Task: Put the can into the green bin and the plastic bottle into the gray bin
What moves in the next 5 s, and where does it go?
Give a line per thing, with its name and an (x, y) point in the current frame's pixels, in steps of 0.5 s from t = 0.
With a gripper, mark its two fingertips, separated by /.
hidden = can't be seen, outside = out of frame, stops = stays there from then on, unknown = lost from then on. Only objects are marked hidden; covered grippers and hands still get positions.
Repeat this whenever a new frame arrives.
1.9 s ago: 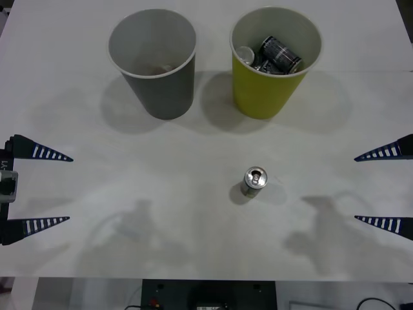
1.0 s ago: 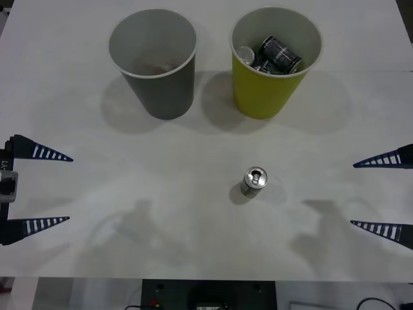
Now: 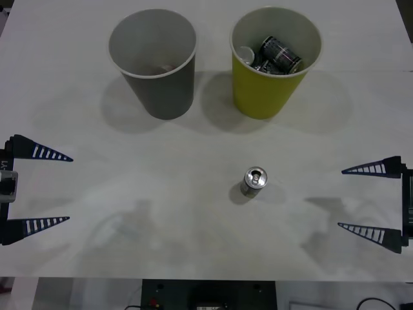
black Pepsi can: (254, 182) (254, 182) (254, 182) (254, 182) (254, 182) (254, 182) (254, 183) (252, 182) (258, 178) (268, 171) (281, 166)
robot's right gripper: (342, 223)/(345, 175) (322, 216)/(327, 172) (300, 209)/(308, 169) (275, 203)/(285, 166) (253, 202)/(265, 165) (238, 201)/(252, 165) (235, 192)/(244, 169) (240, 182)/(241, 179) (246, 178)/(247, 176) (255, 171)/(256, 168) (266, 165)/(268, 163)

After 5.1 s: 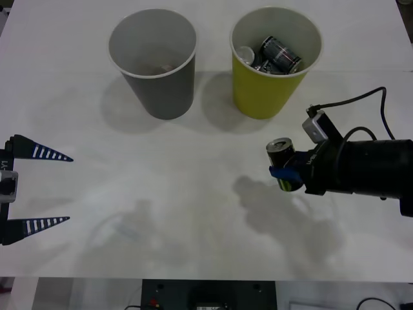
black Pepsi can: (285, 165) (309, 144) (336, 116) (345, 80) (323, 37) (297, 22) (279, 43) (270, 48) stops
robot's right gripper: (272, 164)/(274, 162) (294, 150)/(297, 148) (319, 123)/(321, 121) (329, 84)/(331, 82) (308, 43)/(310, 42) (283, 27)/(286, 26) (272, 22)/(285, 14) (265, 30)/(295, 10) (285, 26)/(310, 6) (302, 54)/(321, 23) (316, 105)/(327, 62)

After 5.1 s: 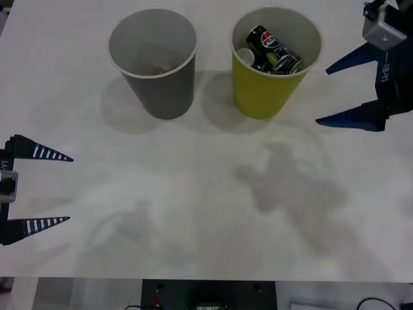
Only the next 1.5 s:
robot's right gripper: (320, 118)/(329, 73) (341, 154)/(342, 104) (358, 180)/(356, 129) (366, 188)/(363, 137)

